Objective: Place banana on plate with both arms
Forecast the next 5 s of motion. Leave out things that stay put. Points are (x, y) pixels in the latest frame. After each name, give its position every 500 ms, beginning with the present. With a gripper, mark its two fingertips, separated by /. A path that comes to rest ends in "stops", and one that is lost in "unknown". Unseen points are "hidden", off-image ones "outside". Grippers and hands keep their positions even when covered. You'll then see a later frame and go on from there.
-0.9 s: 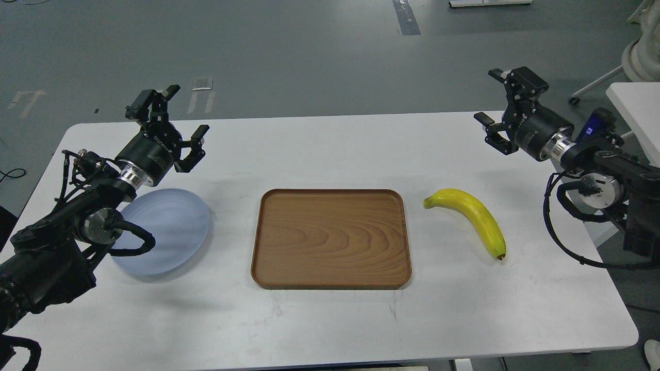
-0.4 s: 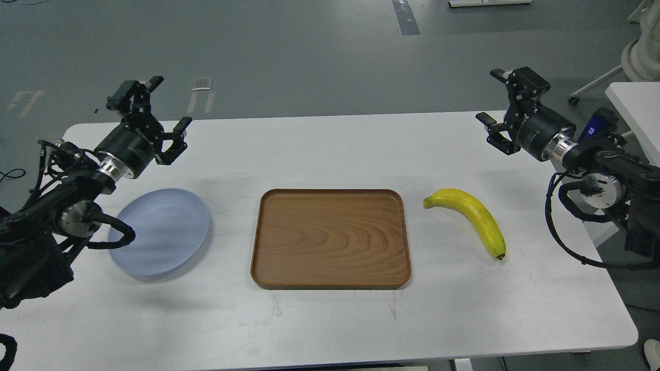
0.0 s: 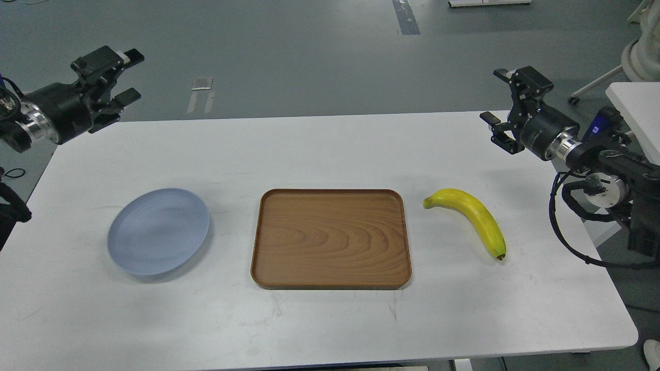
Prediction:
light blue plate: (159, 232) (159, 232) (159, 232) (159, 232) (160, 230) (226, 189) (329, 207) (345, 229) (343, 234) stops
robot's left gripper: (130, 45)/(133, 83) (140, 186)/(106, 186) (130, 219)/(95, 219) (122, 225)/(108, 226) (114, 226)/(114, 226) (171, 168)/(171, 168) (312, 174)/(312, 174) (316, 199)/(316, 199) (326, 199)/(296, 190) (280, 57)/(277, 96) (167, 75)/(193, 112)
robot's right gripper: (500, 72)/(485, 112) (496, 79)/(484, 118) (493, 81)/(481, 120) (488, 83)/(476, 123) (488, 83)/(476, 123) (489, 81)/(476, 120) (491, 81)/(478, 120) (493, 81)/(480, 120) (496, 79)/(483, 118) (503, 76)/(491, 116) (469, 111)/(488, 134)

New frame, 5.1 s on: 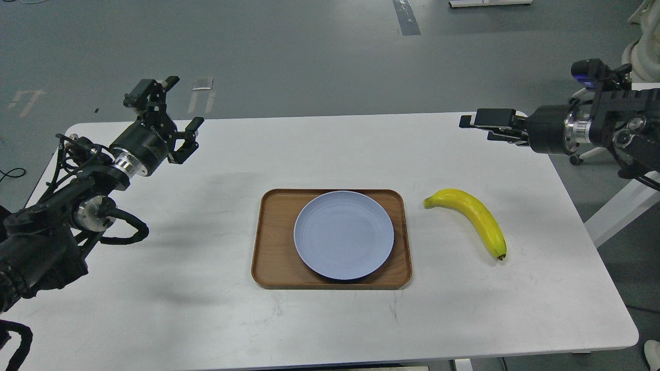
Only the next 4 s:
yellow banana: (471, 216) (471, 216) (471, 216) (471, 216) (489, 192) (402, 182) (348, 217) (343, 226) (343, 226)
robot's right gripper: (463, 122)/(488, 136) (467, 202)/(498, 187) (465, 215)/(493, 195) (472, 227)/(481, 220) (490, 194)/(496, 190) (401, 186)/(408, 182) (340, 226)/(361, 212) (349, 190)/(379, 180) (409, 99)/(416, 132)

